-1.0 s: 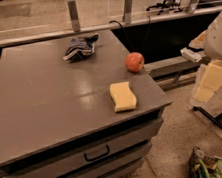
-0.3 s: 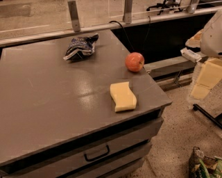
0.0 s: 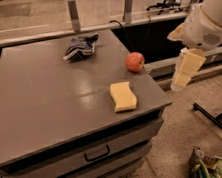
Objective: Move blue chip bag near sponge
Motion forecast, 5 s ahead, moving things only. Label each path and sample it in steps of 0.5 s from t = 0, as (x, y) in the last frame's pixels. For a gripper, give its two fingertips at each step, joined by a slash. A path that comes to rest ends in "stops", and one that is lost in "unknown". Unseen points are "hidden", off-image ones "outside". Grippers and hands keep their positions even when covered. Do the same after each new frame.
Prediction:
blue chip bag: (81, 48) (81, 48) (81, 48) (81, 48) (81, 48) (81, 48) (81, 48) (79, 48) (73, 48) stops
robot gripper with yellow fingers: (176, 89)/(168, 38) (149, 69)/(141, 24) (124, 52)/(119, 11) (109, 48)/(106, 9) (102, 50)/(100, 10) (94, 52)/(92, 14) (90, 56)/(89, 22) (84, 60)/(85, 31) (78, 63)/(77, 41) (77, 60)/(76, 47) (78, 58)/(77, 48)

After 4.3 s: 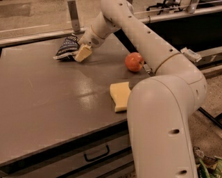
blue chip bag: (71, 48) (72, 49) (73, 50) (74, 52) (77, 56) (77, 57) (79, 60) (82, 66) (88, 76) (89, 80) (91, 79)
robot gripper with yellow fingers: (76, 60)/(75, 46) (78, 58)/(77, 48) (79, 57)/(78, 49) (81, 57)/(80, 52) (83, 59)/(81, 55) (83, 60)/(81, 55) (85, 62)/(83, 57) (89, 65)/(88, 60) (96, 75)/(94, 70) (98, 81)/(93, 68) (108, 89)/(90, 52)

